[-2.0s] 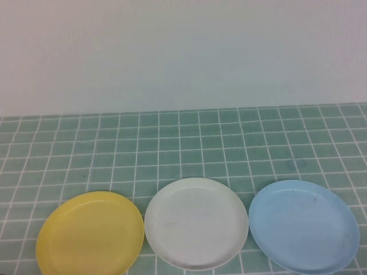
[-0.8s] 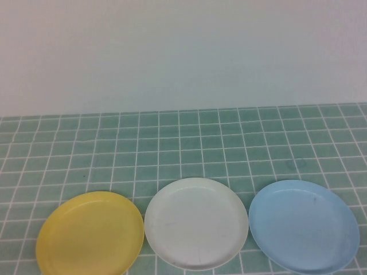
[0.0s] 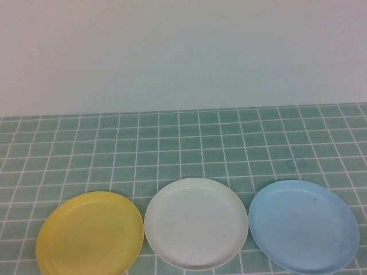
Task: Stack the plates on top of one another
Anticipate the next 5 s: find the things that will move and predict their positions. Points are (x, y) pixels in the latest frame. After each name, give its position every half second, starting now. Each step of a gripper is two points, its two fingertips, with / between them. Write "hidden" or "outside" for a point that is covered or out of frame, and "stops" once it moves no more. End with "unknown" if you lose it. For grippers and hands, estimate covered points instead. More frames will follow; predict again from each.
robot's left gripper: outside outside outside outside outside outside outside outside outside (14, 222)/(14, 222) (35, 220)/(41, 218)

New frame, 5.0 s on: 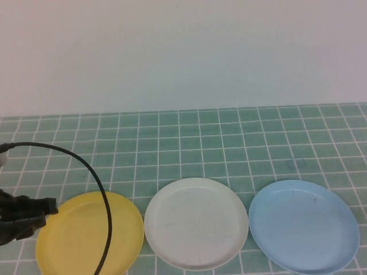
yellow plate: (90, 236) (90, 236) (90, 236) (90, 236) (87, 237) (105, 202) (124, 167) (178, 180) (199, 210) (197, 219) (196, 221)
robot's left gripper: (35, 220)/(41, 218) (32, 234)/(49, 228) (19, 245)/(36, 237) (24, 253)/(41, 244) (34, 252)/(37, 250) (38, 229)/(39, 229) (52, 180)/(52, 179) (131, 176)/(131, 176) (149, 208)/(149, 208) (148, 208)/(149, 208) (145, 207)/(152, 207)

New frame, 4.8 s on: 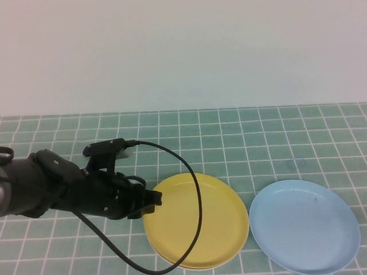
robot's left gripper: (145, 208)/(151, 207) (144, 203)/(151, 203) (139, 181)/(139, 181) (92, 118)/(92, 118) (63, 143)/(63, 143) (62, 142)/(62, 142) (61, 141)/(61, 141) (61, 141)/(61, 141) (63, 143)/(63, 143) (65, 145)/(65, 145) (65, 146)/(65, 146)
robot's right gripper: outside outside outside outside outside (355, 232)/outside (354, 243)/(364, 242) (360, 235)/(360, 235) (354, 235)/(364, 234) (348, 238)/(362, 237) (350, 223)/(351, 223)

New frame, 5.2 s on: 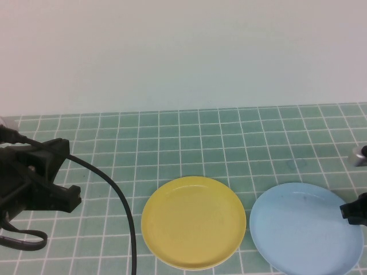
blue plate: (307, 230) (288, 189) (220, 201) (200, 219) (199, 223) stops
robot's left gripper: (65, 146)/(65, 146) (65, 145)/(65, 145) (65, 145)/(65, 145) (65, 145)/(65, 145) (65, 145)/(65, 145) (61, 141)/(61, 141) (19, 152)/(19, 152) (0, 196)/(0, 196) outside outside outside
robot's right gripper: (352, 220)/(353, 220) (356, 158)/(357, 158) (255, 175)/(255, 174) (236, 190)/(237, 190) (236, 190)/(238, 189) (235, 185)/(243, 180) (256, 133)/(256, 133) (326, 203)/(326, 203) outside outside outside

